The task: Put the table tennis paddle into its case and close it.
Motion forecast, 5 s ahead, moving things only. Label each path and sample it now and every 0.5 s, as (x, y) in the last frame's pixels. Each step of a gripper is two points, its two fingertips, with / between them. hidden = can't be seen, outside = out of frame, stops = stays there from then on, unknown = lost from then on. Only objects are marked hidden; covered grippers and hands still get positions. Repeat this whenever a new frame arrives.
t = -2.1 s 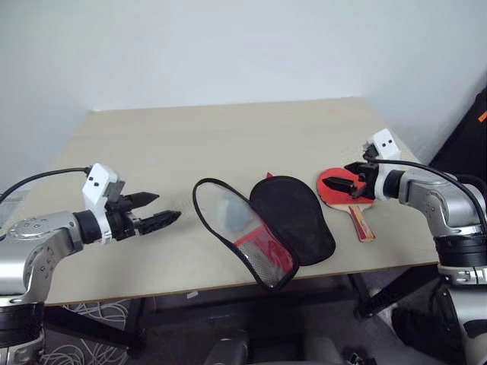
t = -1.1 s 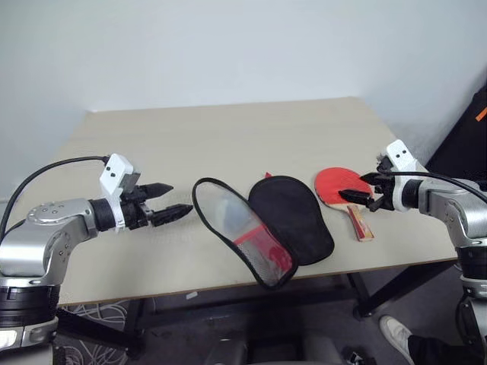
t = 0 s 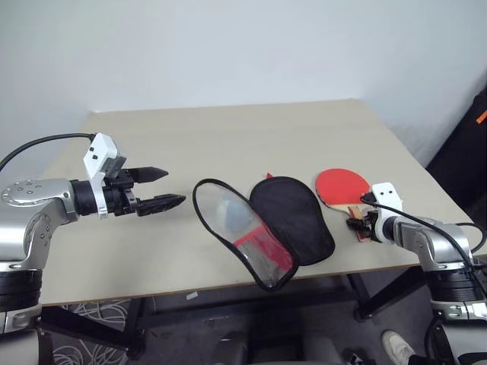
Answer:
red table tennis paddle: (346, 198) (335, 193) (289, 182) (285, 208) (285, 209) (285, 210) (285, 210) (285, 210) (287, 210) stops
red and black paddle case: (265, 228) (265, 228) (265, 228) (265, 228) (265, 228) (265, 228) (265, 228) (282, 211) (290, 218) stops
left gripper: (169, 173)/(186, 198) (171, 175)/(188, 199) (171, 176)/(189, 200) (171, 178)/(188, 202) (172, 180)/(188, 203) (172, 188)/(187, 207) (181, 205)/(185, 211) (259, 179)/(263, 182) (280, 213)/(285, 219) (278, 236)/(293, 252) (295, 252)/(298, 256)
right gripper: (361, 214)/(345, 222) (350, 210)/(340, 215) (310, 202)/(298, 208) (308, 227)/(298, 234) (310, 222)/(296, 231) (319, 201)/(296, 212) (345, 173)/(320, 186) (346, 163)/(323, 180) (367, 149)/(346, 174) (346, 156)/(328, 181) (340, 162)/(321, 185)

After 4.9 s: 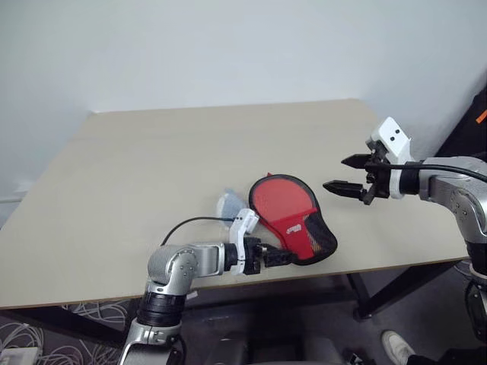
red table tennis paddle: (288, 211) (291, 211) (294, 211) (291, 214) (288, 217) (284, 231) (281, 244) (281, 247) (284, 249) stops
red and black paddle case: (291, 218) (295, 218) (298, 218) (295, 221) (291, 225) (287, 240) (282, 255) (283, 258) (285, 259) stops
left gripper: (293, 254)/(297, 258) (301, 244)/(304, 248) (310, 235)/(312, 239) (298, 242)/(300, 246) (282, 251)/(284, 255) (275, 268)/(277, 272) (268, 286)/(270, 289) (269, 289)/(271, 293) (272, 290)/(274, 294) (275, 291)/(277, 296) (274, 281)/(277, 287)
right gripper: (340, 161)/(322, 185) (337, 163)/(318, 186) (334, 164)/(314, 186) (331, 166)/(310, 188) (327, 167)/(307, 190) (323, 170)/(304, 193) (320, 173)/(301, 195) (318, 173)/(299, 196) (316, 174)/(297, 197) (314, 175)/(295, 198) (310, 176)/(291, 198)

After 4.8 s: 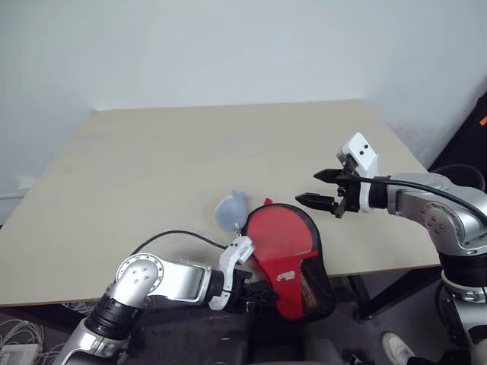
blue plush zipper charm: (231, 211) (231, 211) (231, 211) (229, 213) (226, 214) (224, 215) (222, 218) (220, 221) (217, 213) (232, 198) (259, 184)
left gripper: (275, 292)/(279, 300) (271, 265)/(274, 269) (281, 262)/(283, 265) (281, 254)/(283, 257) (281, 246)/(282, 249) (281, 248)/(282, 251) (281, 249)/(282, 252) (281, 247)/(282, 250) (277, 245)/(279, 248) stops
right gripper: (313, 176)/(294, 198) (305, 176)/(287, 198) (281, 165)/(263, 185) (260, 174)/(245, 193) (240, 183)/(227, 202) (231, 195)/(218, 213) (226, 205)/(215, 219) (221, 213)/(218, 218) (217, 207)/(214, 211) (230, 192)/(228, 196) (254, 180)/(252, 184)

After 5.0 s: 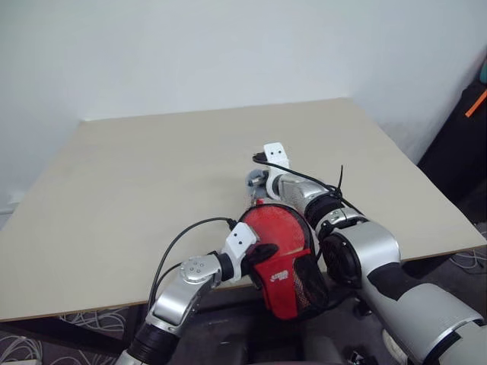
red table tennis paddle: (280, 250) (281, 249) (286, 249) (288, 249) (288, 249) (288, 249) (288, 249) (293, 249) (294, 250) (297, 251) (300, 253)
red and black paddle case: (282, 260) (283, 259) (288, 259) (290, 259) (290, 259) (290, 259) (290, 259) (294, 259) (295, 260) (298, 262) (301, 265)
blue plush zipper charm: (259, 184) (289, 180) (313, 188) (324, 197) (326, 203) (329, 203) (335, 200) (339, 206) (346, 221) (352, 241) (356, 258)
left gripper: (277, 246)/(279, 249) (278, 246)/(279, 249) (280, 248)/(281, 251) (281, 249)/(282, 252) (281, 249)/(283, 252) (282, 248)/(283, 251) (276, 240)/(278, 243) (279, 236)/(281, 240) (281, 236)/(283, 239) (284, 237)/(285, 240) (288, 239)/(289, 242)
right gripper: (254, 180)/(252, 184) (285, 177)/(282, 181) (310, 184)/(308, 188) (323, 192)/(321, 196) (326, 198)/(323, 202) (328, 197)/(326, 201) (333, 194)/(331, 198) (340, 201)/(338, 205) (347, 217)/(344, 221) (355, 239)/(352, 243) (361, 259)/(358, 263)

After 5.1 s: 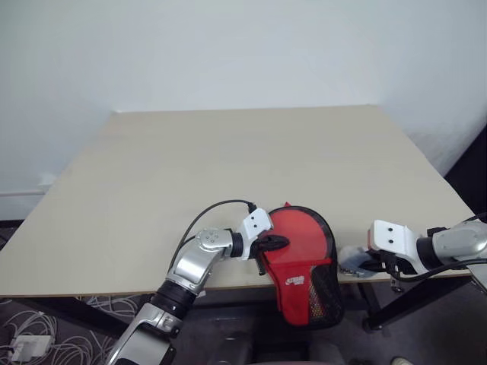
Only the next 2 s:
blue plush zipper charm: (356, 261) (361, 278) (366, 302) (365, 314) (355, 310)
left gripper: (288, 240)/(290, 243) (290, 241)/(291, 244) (289, 241)/(290, 244) (285, 236)/(289, 243) (272, 217)/(286, 240)
right gripper: (361, 262)/(358, 267) (369, 284)/(366, 288) (375, 306)/(372, 312) (373, 311)/(372, 324) (357, 273)/(364, 316)

